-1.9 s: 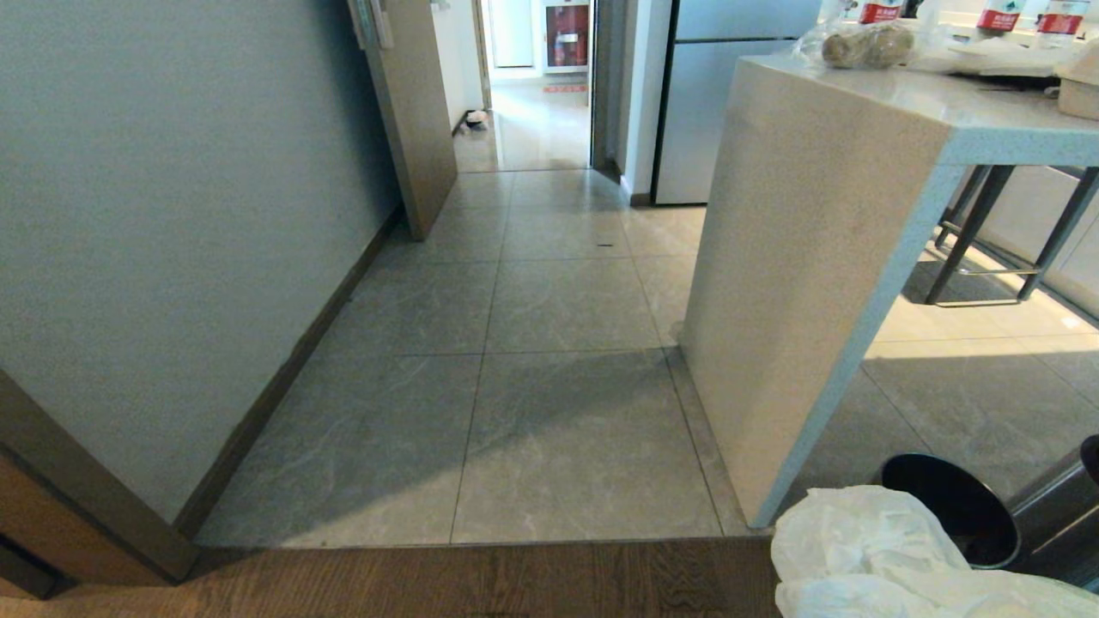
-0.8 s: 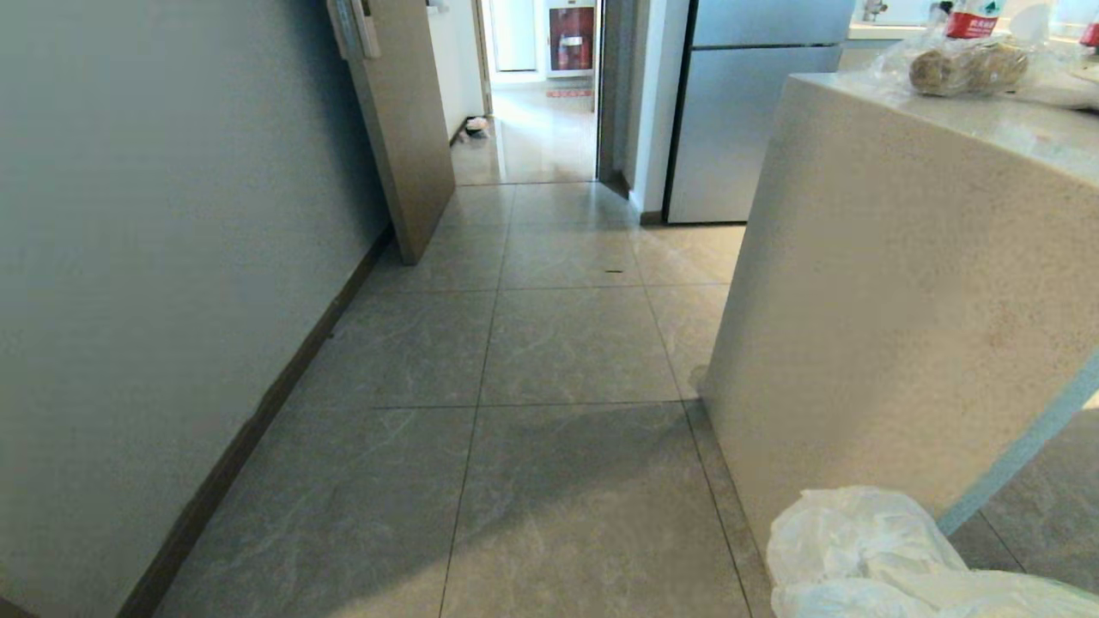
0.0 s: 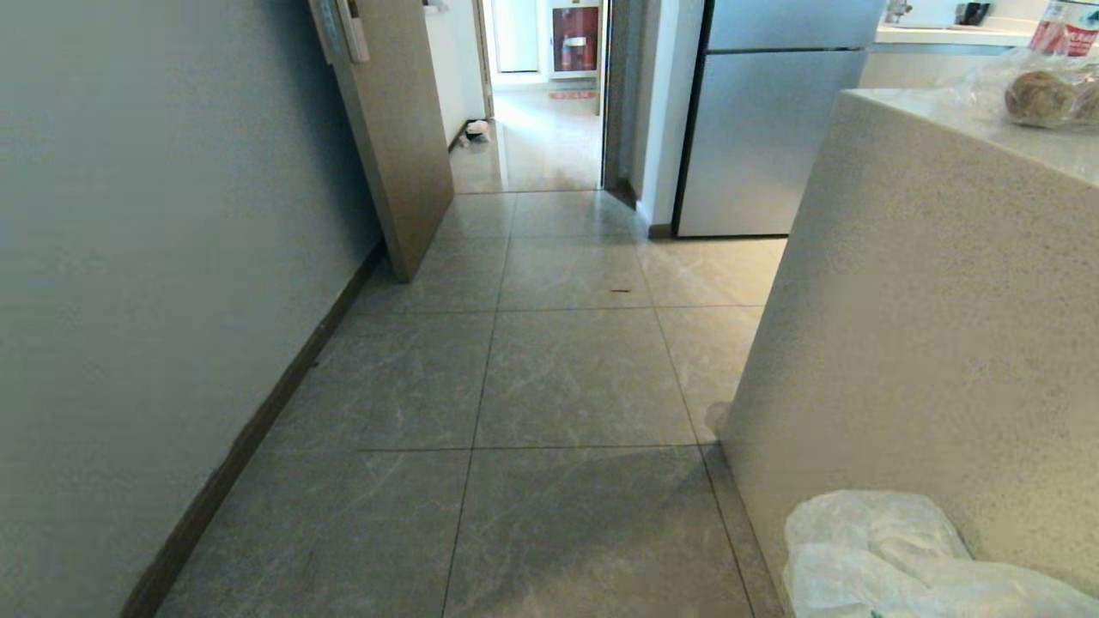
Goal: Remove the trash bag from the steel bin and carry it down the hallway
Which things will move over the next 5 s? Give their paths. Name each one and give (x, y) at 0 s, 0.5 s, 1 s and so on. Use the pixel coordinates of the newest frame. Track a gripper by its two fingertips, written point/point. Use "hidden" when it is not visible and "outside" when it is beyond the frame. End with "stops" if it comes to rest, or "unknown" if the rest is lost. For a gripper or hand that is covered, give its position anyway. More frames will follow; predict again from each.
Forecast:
white plastic trash bag: (903, 577) (908, 573) (881, 570) (894, 569) (877, 566) stops

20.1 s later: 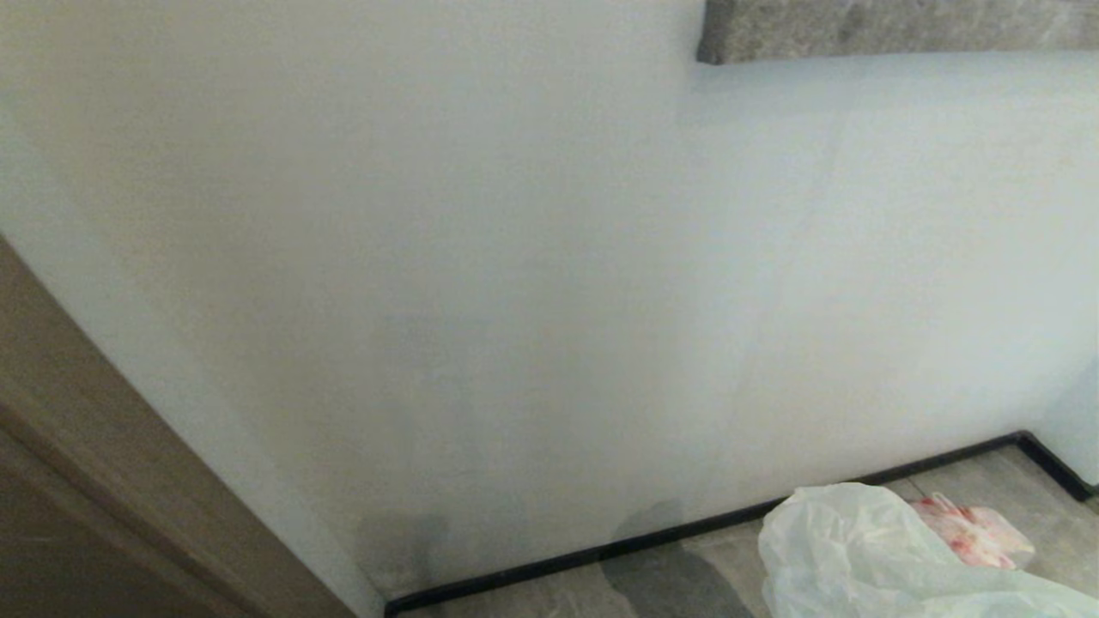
robot's right gripper: outside outside outside outside outside outside outside outside outside outside (1031, 608)/(1034, 606)

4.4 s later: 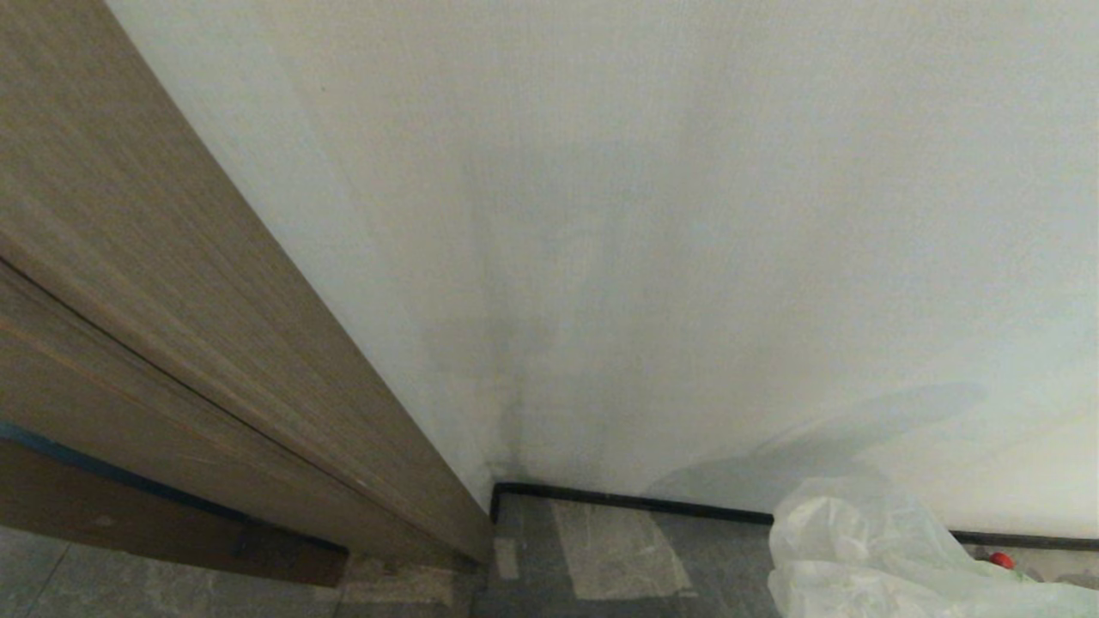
white plastic trash bag: (886, 568) (865, 566) (845, 563) (839, 568) (851, 573) (845, 564) (843, 568) (853, 578) (853, 585) (850, 589) (861, 592)
robot's right gripper: outside outside (971, 571)/(973, 570) (976, 575)/(978, 573) (994, 574)/(997, 572) (962, 561)/(965, 560) (964, 572)/(967, 570) (971, 584)/(974, 582) (961, 616)/(1007, 596) (969, 610)/(1045, 581) (998, 606)/outside

